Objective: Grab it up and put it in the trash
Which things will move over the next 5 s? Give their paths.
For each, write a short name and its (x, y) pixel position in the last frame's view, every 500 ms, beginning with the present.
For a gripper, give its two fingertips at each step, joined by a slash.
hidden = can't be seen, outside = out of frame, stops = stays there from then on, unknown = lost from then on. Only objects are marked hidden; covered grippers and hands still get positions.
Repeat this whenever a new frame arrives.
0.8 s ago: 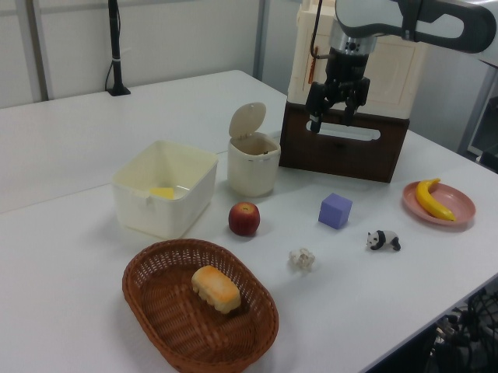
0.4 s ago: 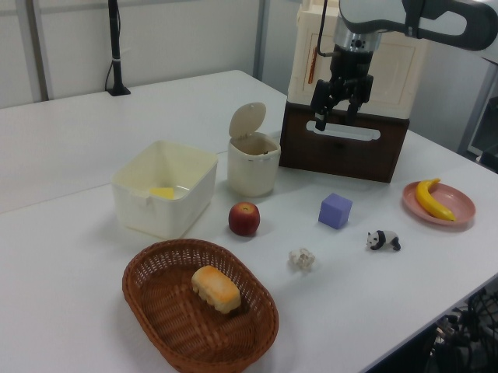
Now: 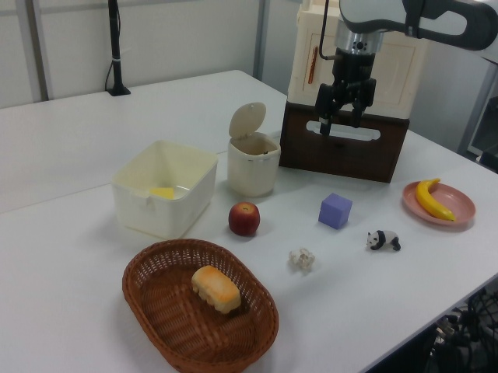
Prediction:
crumpled white paper ball: (302, 260) (302, 260) (302, 260) (302, 260) (302, 260) (302, 260) (302, 260) (302, 260) (303, 259) (301, 248) (293, 200)
gripper: (354, 127)/(326, 134) (353, 137)/(326, 145) (350, 141)/(320, 146) (333, 165)/(301, 170) (320, 205)/(289, 213) (325, 234)/(295, 244) (324, 254)/(295, 265) (321, 250)/(291, 260) (317, 252)/(289, 263) (305, 259)/(298, 262) (289, 196)/(282, 197)

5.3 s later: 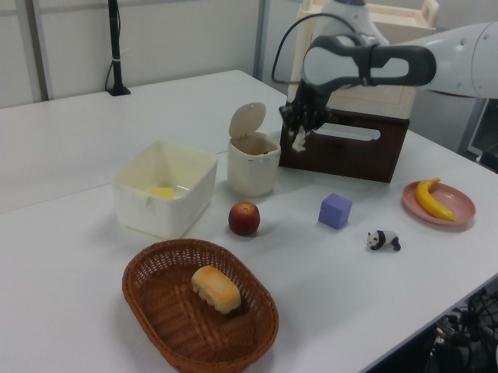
crumpled white paper ball: (300, 140) (294, 121) (280, 130) (269, 138) (267, 137) hidden hidden hidden hidden hidden hidden
gripper: (301, 137)/(294, 137) (291, 122)/(283, 121) (283, 129)/(275, 128) (269, 141)/(261, 141) (268, 136)/(260, 136) (277, 134)/(252, 132) (293, 121)/(261, 120) (336, 117)/(304, 120) (354, 119)/(324, 123) stops

